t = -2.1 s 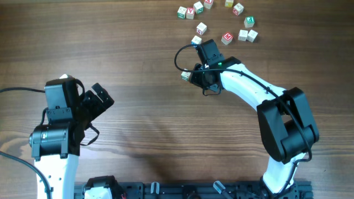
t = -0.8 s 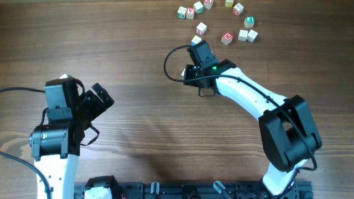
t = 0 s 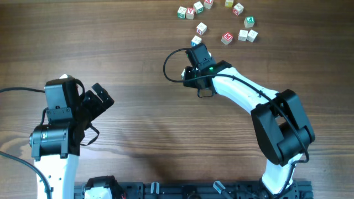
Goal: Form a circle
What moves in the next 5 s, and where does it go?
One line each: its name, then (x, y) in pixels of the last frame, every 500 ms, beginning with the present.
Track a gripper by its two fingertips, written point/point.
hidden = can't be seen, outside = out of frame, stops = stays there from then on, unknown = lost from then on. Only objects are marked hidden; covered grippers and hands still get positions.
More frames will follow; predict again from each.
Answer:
robot's right gripper: (190, 80)/(190, 80) (190, 79)/(190, 79) (190, 80)/(190, 80) (193, 85)/(193, 85) (198, 81)/(199, 81) (198, 82)/(198, 82) (197, 81)/(197, 81) (197, 81)/(197, 81) (197, 81)/(197, 81) (204, 85)/(204, 85) (220, 28)/(240, 30)

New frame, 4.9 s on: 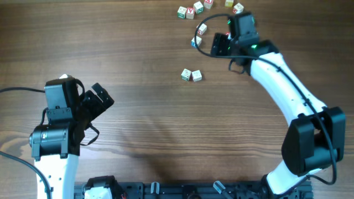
robot's right gripper: (216, 41)/(235, 45) (218, 31)/(235, 29) (218, 37)/(229, 34) (221, 42)/(230, 40) (224, 50)/(231, 46) (229, 27)/(237, 26) (185, 89)/(193, 89) (185, 95)/(192, 96) (186, 95)/(199, 95) (187, 97)/(192, 98) (185, 95)/(191, 95)

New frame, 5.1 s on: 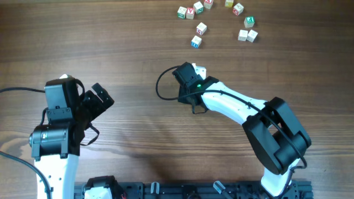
robot's right gripper: (186, 94)/(192, 95) (185, 90)/(195, 91) (187, 90)/(193, 91) (190, 93)/(200, 95) (200, 74)/(204, 75) (196, 72)/(197, 73) (193, 77)/(193, 77) stops

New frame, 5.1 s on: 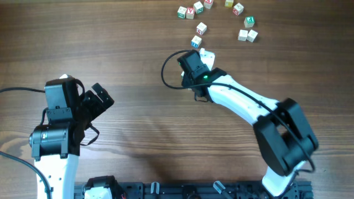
robot's right gripper: (194, 76)/(195, 76) (202, 57)/(211, 60) (198, 61)/(211, 70) (195, 64)/(208, 72) (193, 67)/(204, 72) (192, 71)/(201, 75) (194, 70)/(201, 72) (192, 72)/(205, 73) (192, 65)/(196, 65) (171, 78)/(172, 78) (179, 77)/(179, 77)

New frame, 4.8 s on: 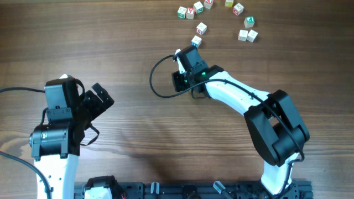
robot's right gripper: (176, 79)/(176, 79) (180, 78)/(180, 78) (181, 78)/(181, 78) (182, 78)/(182, 78) (182, 78)/(182, 78) (182, 78)/(182, 78) (180, 78)/(181, 78) (213, 53)/(213, 53) (210, 61)/(210, 61) (205, 67)/(205, 67) (202, 68)/(202, 68)

